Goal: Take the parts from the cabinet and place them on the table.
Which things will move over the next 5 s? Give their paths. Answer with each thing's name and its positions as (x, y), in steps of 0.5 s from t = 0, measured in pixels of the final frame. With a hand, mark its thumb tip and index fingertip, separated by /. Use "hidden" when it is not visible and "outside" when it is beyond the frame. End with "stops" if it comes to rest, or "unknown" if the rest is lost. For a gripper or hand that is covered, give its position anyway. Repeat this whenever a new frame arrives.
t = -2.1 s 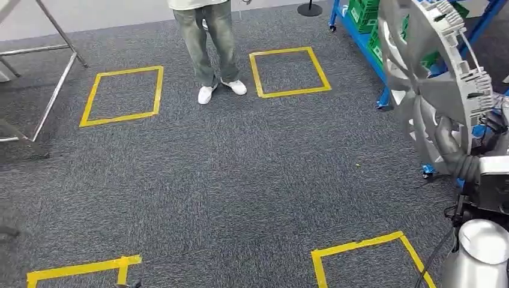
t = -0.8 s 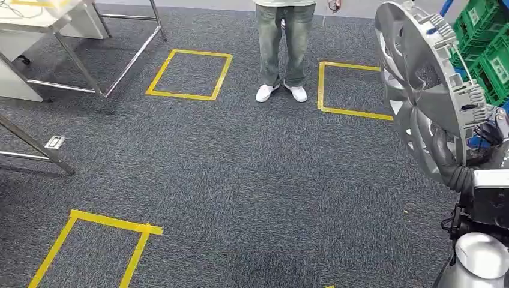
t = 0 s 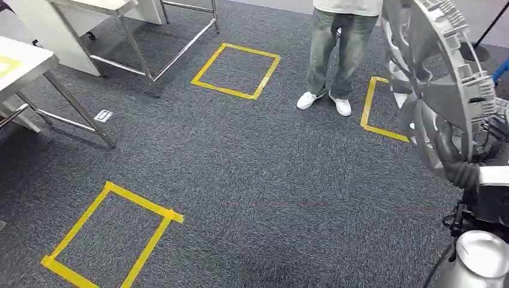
silver plastic hubcap: (433, 84) (444, 89) (451, 92) (450, 94) (446, 89) (443, 84) (441, 83) (437, 83) (431, 86) stops
right robot hand: (445, 125)/(471, 103) (453, 128)/(481, 110) (462, 131)/(486, 112) (462, 131)/(487, 113) (460, 128)/(484, 109) (457, 125)/(481, 105) (455, 123)/(479, 104) (450, 121)/(474, 102) (444, 121)/(468, 102) stops

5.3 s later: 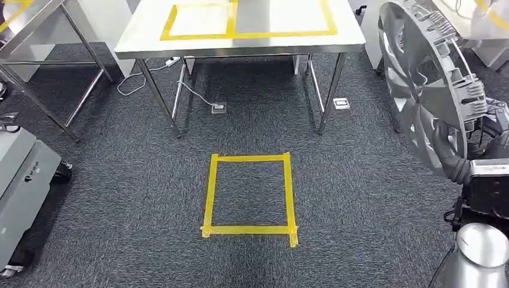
silver plastic hubcap: (429, 89) (430, 89) (428, 88) (431, 86) (427, 86) (423, 87) (447, 97) (484, 108) (478, 109) (453, 111) (441, 111)
right robot hand: (440, 121)/(464, 101) (441, 121)/(465, 102) (438, 119)/(462, 99) (440, 119)/(465, 99) (437, 118)/(460, 97) (433, 119)/(457, 95) (452, 130)/(476, 102) (488, 139)/(508, 110) (484, 139)/(504, 109) (460, 136)/(479, 105) (448, 134)/(464, 103)

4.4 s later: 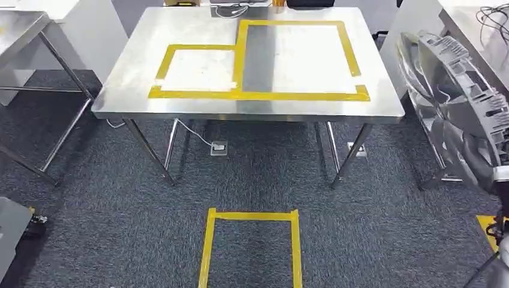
silver plastic hubcap: (455, 111) (444, 111) (430, 111) (419, 112) (411, 111) (407, 110) (425, 109) (442, 108) (448, 109) stops
right robot hand: (462, 137)/(482, 105) (450, 135)/(467, 103) (441, 133)/(454, 100) (433, 131)/(444, 97) (427, 130)/(435, 95) (426, 129)/(432, 92) (443, 128)/(451, 92) (460, 126)/(470, 92) (464, 127)/(475, 93) stops

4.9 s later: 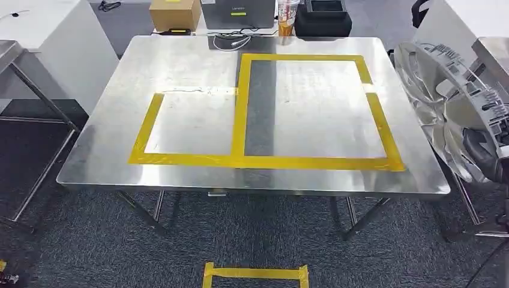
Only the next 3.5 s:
silver plastic hubcap: (454, 112) (427, 110) (400, 108) (373, 107) (359, 114) (342, 129) (332, 148) (336, 153)
right robot hand: (467, 131)/(480, 95) (442, 127)/(453, 92) (417, 123)/(427, 89) (392, 119)/(400, 87) (380, 129)/(395, 85) (381, 128)/(400, 80) (408, 111)/(424, 69) (429, 101)/(443, 61)

